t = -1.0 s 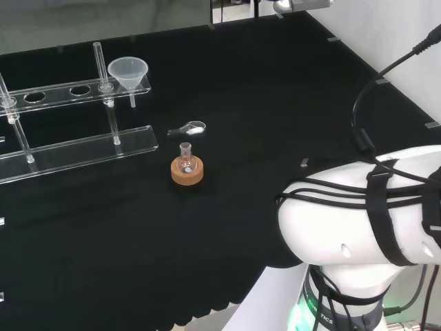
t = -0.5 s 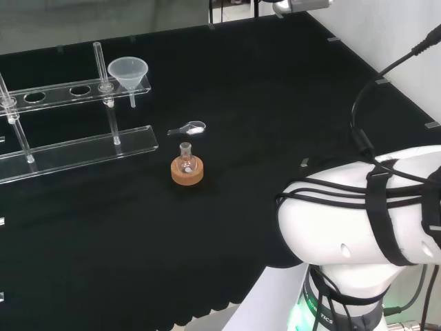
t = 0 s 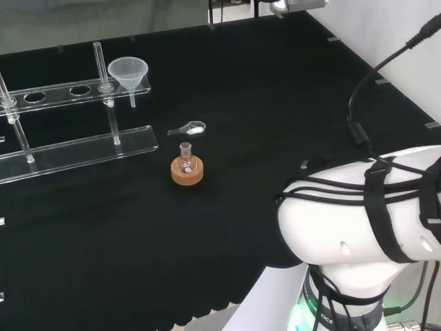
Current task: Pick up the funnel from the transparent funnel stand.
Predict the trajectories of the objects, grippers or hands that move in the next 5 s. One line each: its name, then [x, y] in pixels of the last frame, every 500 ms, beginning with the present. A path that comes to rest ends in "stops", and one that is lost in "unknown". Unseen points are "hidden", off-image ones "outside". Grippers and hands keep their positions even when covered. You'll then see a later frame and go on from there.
robot's hand: outside outside outside outside [137, 5] [121, 22] [115, 37] [114, 49] [110, 58] [111, 63] [114, 66]

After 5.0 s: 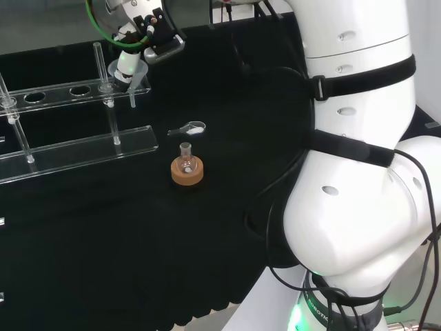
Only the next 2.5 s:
translucent plastic funnel: [129, 75] [129, 75] [129, 76] [129, 77] [130, 80] [129, 65]
robot's hand: [114, 66] [119, 66] [121, 69] [122, 71] [124, 77] [121, 66]

